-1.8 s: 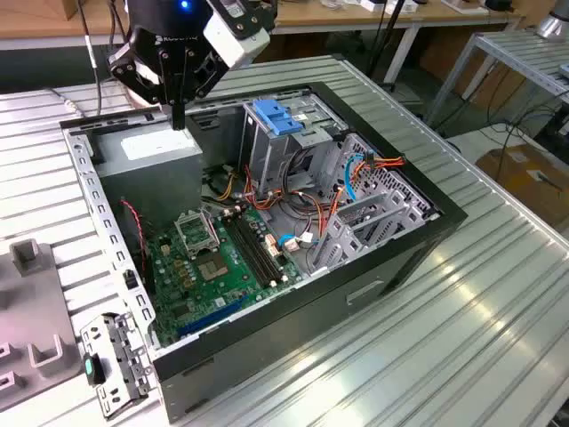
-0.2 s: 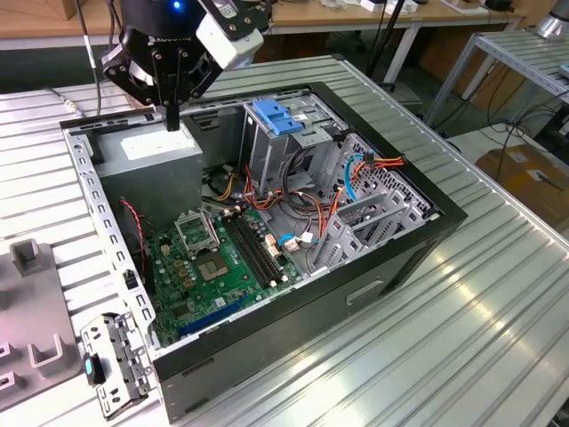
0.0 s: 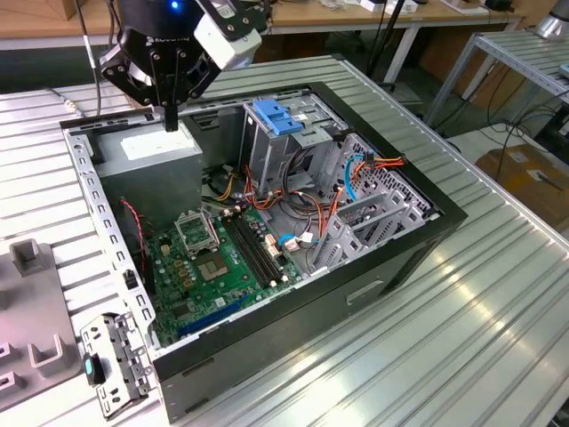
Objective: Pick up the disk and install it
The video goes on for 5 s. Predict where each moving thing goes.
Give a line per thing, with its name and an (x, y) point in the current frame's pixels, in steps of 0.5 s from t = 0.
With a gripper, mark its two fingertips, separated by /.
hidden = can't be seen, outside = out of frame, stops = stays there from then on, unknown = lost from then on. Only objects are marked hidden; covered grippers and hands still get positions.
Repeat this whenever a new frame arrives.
gripper: (173, 128)/(172, 128) (171, 129)/(171, 129) (169, 129)/(169, 129) (167, 130)/(167, 130) (165, 130)/(164, 130) (163, 131)/(163, 131) (162, 131)/(161, 131) (160, 132)/(159, 132) (158, 132)/(158, 132) (156, 133)/(156, 133) (154, 134)/(153, 134)

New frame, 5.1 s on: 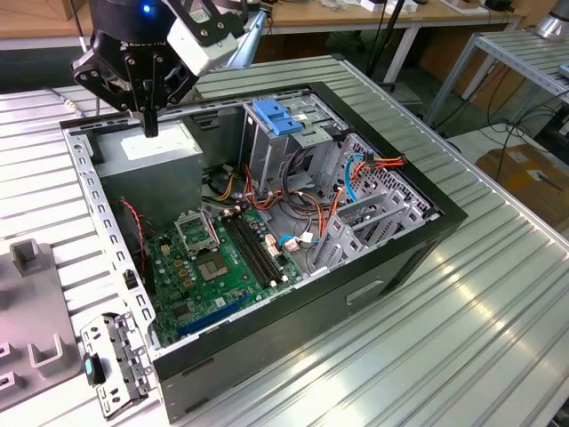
gripper: (153, 134)/(153, 134) (151, 135)/(150, 135) (148, 135)/(148, 136) (145, 136)/(145, 137) (143, 137)/(143, 137) (141, 138)/(141, 138) (140, 138)/(139, 138) (137, 139)/(137, 139) (135, 140)/(135, 140) stops

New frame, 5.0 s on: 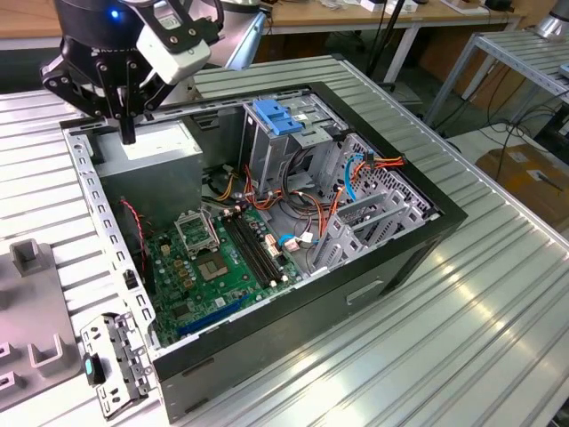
gripper: (131, 141)/(131, 141) (129, 142)/(129, 142) (127, 142)/(127, 143) (125, 143)/(124, 143) (122, 144)/(122, 144) (121, 145)/(120, 145) (119, 145)/(118, 145) (117, 146)/(117, 146) (115, 146)/(115, 146) (113, 147)/(113, 147) (111, 148)/(110, 148)

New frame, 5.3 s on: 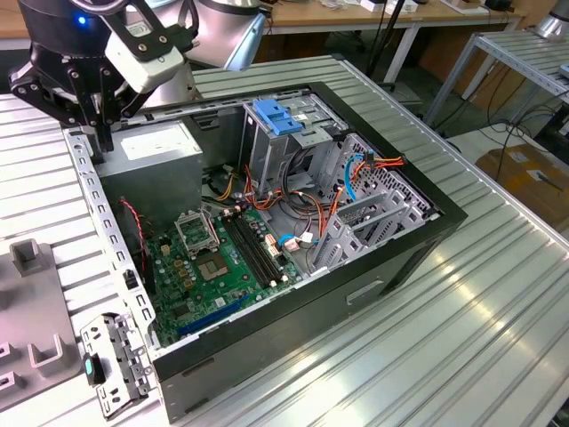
gripper: (109, 148)/(109, 149) (107, 149)/(106, 149) (106, 150)/(105, 150) (103, 151)/(103, 151) (102, 151)/(101, 151) (99, 152)/(99, 152) (97, 153)/(96, 153) (94, 154)/(94, 154) (92, 155)/(92, 155) stops

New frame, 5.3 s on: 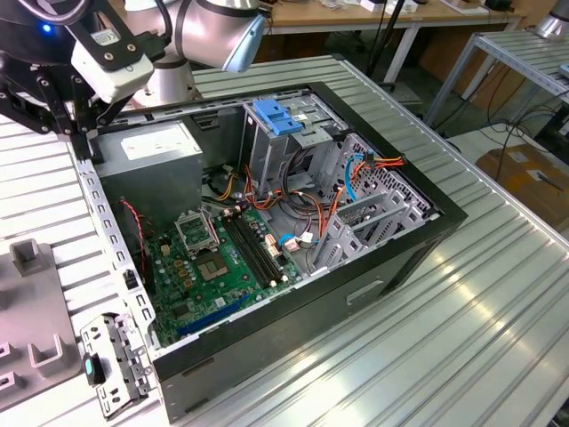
gripper: (87, 157)/(86, 157) (83, 158)/(83, 158) (81, 158)/(80, 158) (80, 158)/(80, 159) (77, 159)/(76, 159) (70, 161)/(70, 161) (62, 163)/(61, 163) (52, 165)/(52, 165) (41, 168)/(40, 168) (31, 171)/(30, 171) (23, 173)/(22, 173)

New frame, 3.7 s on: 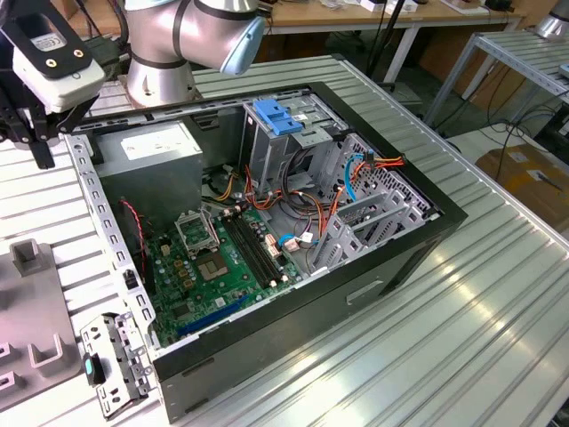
gripper: (49, 166)/(49, 166) (36, 169)/(35, 169) (28, 171)/(27, 172) (19, 174)/(19, 174) (12, 176)/(11, 176) (2, 178)/(2, 178) outside outside outside outside outside

